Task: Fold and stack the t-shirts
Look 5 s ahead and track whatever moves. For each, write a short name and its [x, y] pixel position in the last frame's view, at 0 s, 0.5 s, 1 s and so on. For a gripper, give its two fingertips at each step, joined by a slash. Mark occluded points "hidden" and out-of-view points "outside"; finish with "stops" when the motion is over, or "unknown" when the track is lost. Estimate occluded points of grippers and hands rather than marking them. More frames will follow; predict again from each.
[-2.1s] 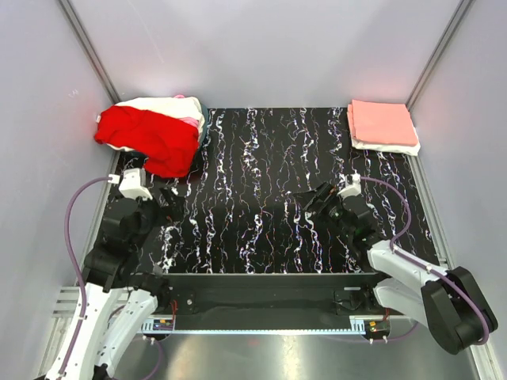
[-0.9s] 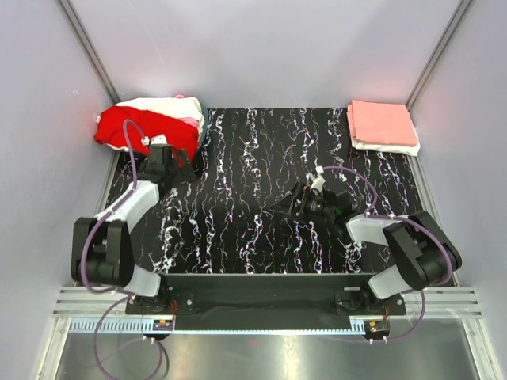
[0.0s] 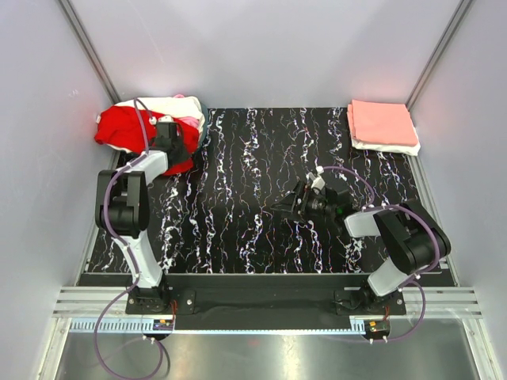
red t-shirt: [153, 138] [157, 135] [213, 146] [264, 198] [265, 197] [265, 197] [267, 197] [265, 190] [255, 154] [264, 201] [264, 202]
robot's left gripper: [183, 157]/[184, 157] [162, 121]/[163, 121] [237, 121]/[265, 122] [229, 193]/[257, 198] [191, 215]/[217, 209] [193, 220]/[217, 211] [200, 220]/[220, 212] [211, 202]/[211, 202] [181, 93]/[181, 93] [197, 152]/[220, 145] [209, 206]/[236, 206]
robot's right gripper: [272, 206]/[282, 214] [275, 202]/[282, 211] [314, 167]/[329, 177] [319, 218]/[341, 232] [309, 210]/[330, 222] [329, 190]/[348, 205] [346, 180]/[355, 195] [352, 184]/[352, 184] [386, 144]/[386, 144] [371, 163]/[371, 163] [365, 174]/[365, 174]

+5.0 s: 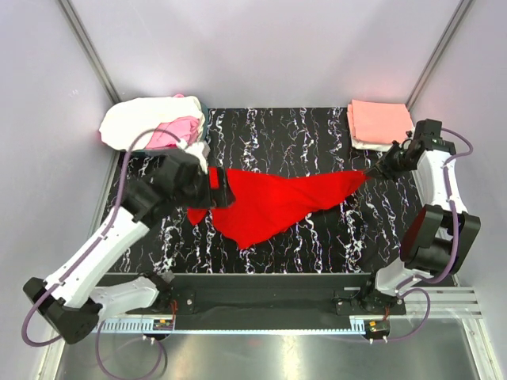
red t-shirt: [264, 202] [264, 202] [264, 202] [265, 199] [270, 192] [267, 201] [265, 202] [264, 203] [264, 203] [264, 202] [263, 198]
robot's left gripper: [207, 200]/[235, 199] [227, 240]/[250, 236] [239, 241]/[248, 238] [246, 224]/[246, 224] [193, 102]/[205, 97] [202, 171]/[226, 165] [210, 196]/[225, 193] [212, 201]/[224, 199] [216, 205]/[223, 203] [221, 201]/[221, 201] [203, 143]/[203, 143]
robot's right gripper: [365, 174]/[365, 174] [362, 176]/[362, 176] [361, 177]/[361, 177] [361, 178]/[361, 178] [372, 143]/[372, 143] [363, 170]/[363, 170] [361, 176]/[361, 176] [360, 176]/[360, 176] [360, 176]/[360, 176] [359, 177]/[359, 177] [366, 161]/[366, 161]

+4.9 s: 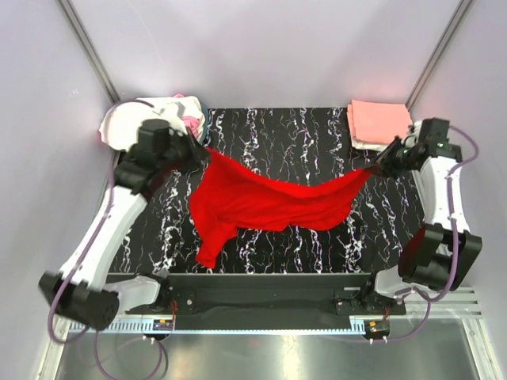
red t-shirt: [264, 201] [259, 179] [247, 227] [307, 187] [318, 168] [331, 184] [330, 185] [331, 185] [317, 189] [293, 197] [274, 204]
robot's left gripper: [209, 153]/[209, 153] [130, 118]/[130, 118] [15, 200]/[15, 200] [180, 37]/[180, 37] [209, 137]/[232, 132] [221, 153]/[244, 151] [271, 200]/[293, 203] [285, 215]/[295, 216] [251, 211]/[251, 211] [202, 214]/[202, 214] [192, 195]/[192, 195]
robot's right gripper: [363, 168]/[363, 168] [399, 119]/[399, 119] [469, 138]/[469, 138] [400, 105]/[400, 106] [343, 142]/[363, 157] [345, 160]/[366, 175] [345, 170]/[367, 184] [346, 173]/[368, 186] [347, 173]/[370, 187] [371, 175]/[394, 186] [342, 184]/[364, 199]

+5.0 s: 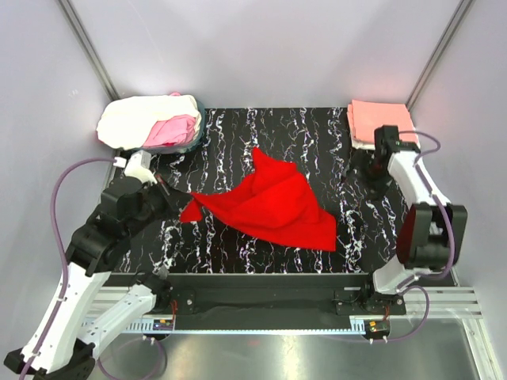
red t-shirt: [273, 204] [265, 208] [261, 208] [257, 201] [254, 204] [257, 210] stops
robot's left gripper: [192, 195]/[192, 195] [199, 180]/[199, 180] [194, 181]/[194, 181] [187, 174]/[187, 174] [204, 141]/[204, 141] [213, 172]/[213, 172] [210, 185]/[210, 185] [210, 187]/[210, 187] [210, 193]/[210, 193] stops
robot's right gripper: [342, 184]/[364, 199] [312, 236]/[331, 251] [308, 250]/[314, 254] [313, 234]/[313, 234] [317, 179]/[317, 179] [323, 163]/[337, 178] [330, 163]/[343, 174] [326, 162]/[335, 169] [318, 177]/[328, 182] [325, 178]/[336, 182] [325, 176]/[333, 180]

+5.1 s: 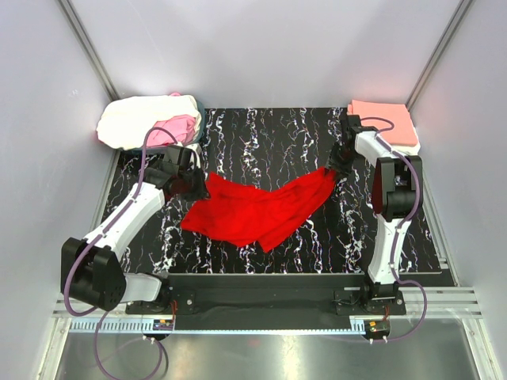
red t-shirt: [257, 210] [257, 210] [257, 208] [260, 196] [265, 180] [272, 189] [290, 227] [315, 255] [315, 255] [315, 255] [312, 252]
robot's left gripper: [209, 196]/[209, 196] [210, 198]/[210, 198] [210, 199]/[210, 199] [180, 169]/[180, 169] [170, 137]/[170, 137] [138, 185]/[138, 185] [161, 99]/[186, 91] [162, 145]/[189, 137] [198, 197]/[223, 193] [208, 203]/[228, 200] [219, 204]/[221, 204]
robot's right gripper: [325, 176]/[333, 180] [329, 183]/[334, 185] [334, 183]/[334, 183] [350, 167]/[350, 167] [360, 145]/[360, 145] [427, 195]/[427, 195] [348, 123]/[369, 140] [348, 161]/[370, 179] [334, 184]/[355, 200] [331, 174]/[352, 188] [331, 177]/[351, 190]

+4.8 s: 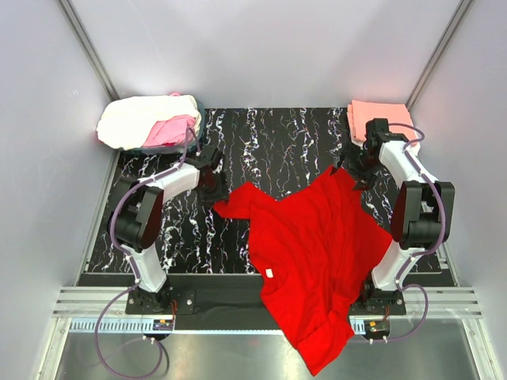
red t-shirt: [315, 255] [308, 248] [290, 227] [279, 215] [279, 215] [279, 215] [281, 202] [283, 197] stops
robot's left gripper: [212, 205]/[226, 203] [219, 196]/[219, 196] [206, 121]/[206, 121] [215, 115]/[239, 113] [207, 216]/[233, 217] [207, 221]/[230, 218] [197, 195]/[219, 193] [199, 180]/[224, 180] [207, 264]/[231, 267] [227, 277]/[247, 278] [240, 278]/[240, 278]
robot's right gripper: [331, 175]/[352, 189] [330, 178]/[350, 191] [325, 157]/[344, 171] [325, 163]/[344, 176] [317, 179]/[338, 193] [301, 171]/[321, 182] [317, 153]/[335, 166] [312, 146]/[329, 160] [319, 156]/[340, 171] [323, 187]/[345, 202] [335, 197]/[355, 215]

